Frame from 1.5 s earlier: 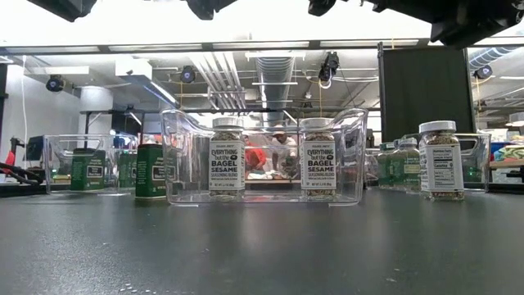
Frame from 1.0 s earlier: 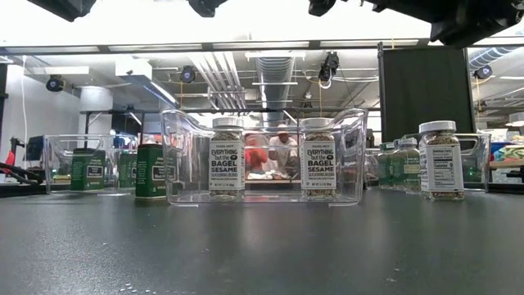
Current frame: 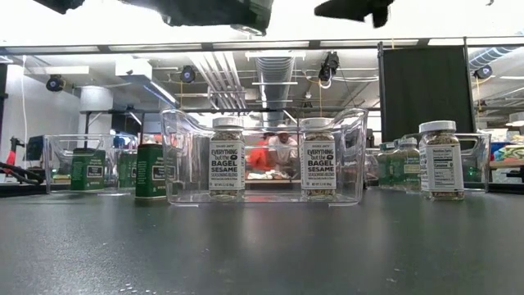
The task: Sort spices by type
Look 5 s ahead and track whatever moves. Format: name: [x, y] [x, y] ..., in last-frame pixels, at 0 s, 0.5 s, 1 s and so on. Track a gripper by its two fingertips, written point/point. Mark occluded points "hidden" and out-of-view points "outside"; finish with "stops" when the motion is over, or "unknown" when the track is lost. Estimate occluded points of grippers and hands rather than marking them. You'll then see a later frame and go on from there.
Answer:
green-labelled spice bottle: [255, 7] [268, 8] [275, 8] [275, 6] [276, 4] [279, 3] [280, 2] [301, 3] [370, 48] [412, 82] [425, 107]
left gripper: [257, 15]/[252, 20] [266, 22]/[259, 26] [271, 24]/[264, 28] [270, 18]/[265, 23] [272, 14]/[267, 18] [277, 10]/[271, 15] [278, 10]/[272, 15] [278, 13]/[272, 16] [271, 17]/[267, 21] outside outside
right gripper: [315, 10]/[315, 14] outside outside outside outside outside outside outside [368, 53]/[393, 45] [396, 74]/[421, 67] [409, 94]/[434, 89]

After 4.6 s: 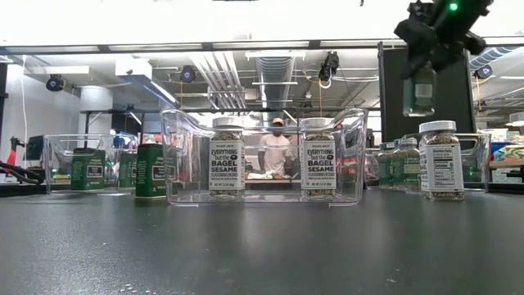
green-labelled spice bottle: [419, 88] [427, 112] [425, 125] [422, 139] [420, 153] [419, 161] stops
right gripper: [403, 79]/[428, 72] [411, 98]/[436, 93] [408, 110]/[434, 106] [406, 125]/[433, 120] [404, 138]/[431, 134] [402, 147]/[430, 144] [407, 146]/[431, 144] [417, 140]/[434, 139] [427, 134]/[437, 134] [423, 132]/[432, 132] [415, 132]/[424, 132]

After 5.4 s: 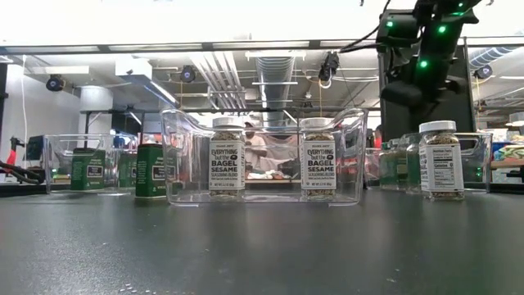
right gripper: [409, 131]/[418, 131] [404, 136]/[412, 135] [398, 141]/[406, 139] [398, 138]/[406, 137] [398, 138]/[406, 136] [400, 141]/[408, 139] [401, 143]/[409, 142] [394, 125]/[399, 124] [372, 88]/[377, 90] [360, 49]/[365, 54] [350, 20]/[355, 27]

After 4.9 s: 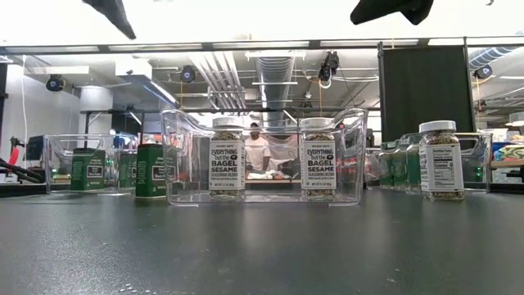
left gripper: [132, 39]/[136, 38] [135, 91]/[140, 89] [140, 133]/[144, 130] [146, 137]/[151, 134] [147, 144]/[151, 140] [148, 146]/[152, 142] [150, 146]/[156, 142] [151, 149]/[158, 144] [152, 151]/[159, 146] [154, 152]/[162, 147] [152, 155]/[161, 150]
right gripper: [350, 18]/[355, 25] [348, 29]/[354, 36] [346, 38]/[352, 45] stops

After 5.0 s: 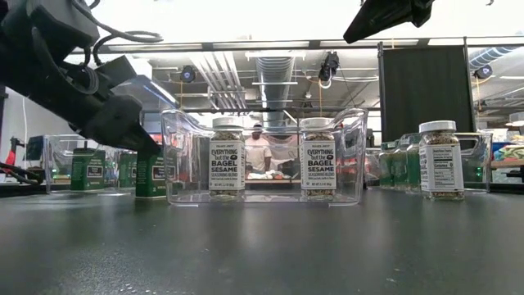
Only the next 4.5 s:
green black pepper tin: [156, 171] [156, 171] [155, 171] [158, 171] [161, 171] [162, 171] [162, 171] [162, 161] [154, 114] [121, 94]
left gripper: [152, 155]/[161, 150] [152, 156]/[161, 151] [151, 154]/[161, 149] [154, 158]/[161, 153] [156, 162]/[161, 157] [159, 162]/[164, 156] [158, 161]/[163, 156] [158, 150]/[166, 145] [151, 102]/[169, 97] [120, 82]/[132, 78]

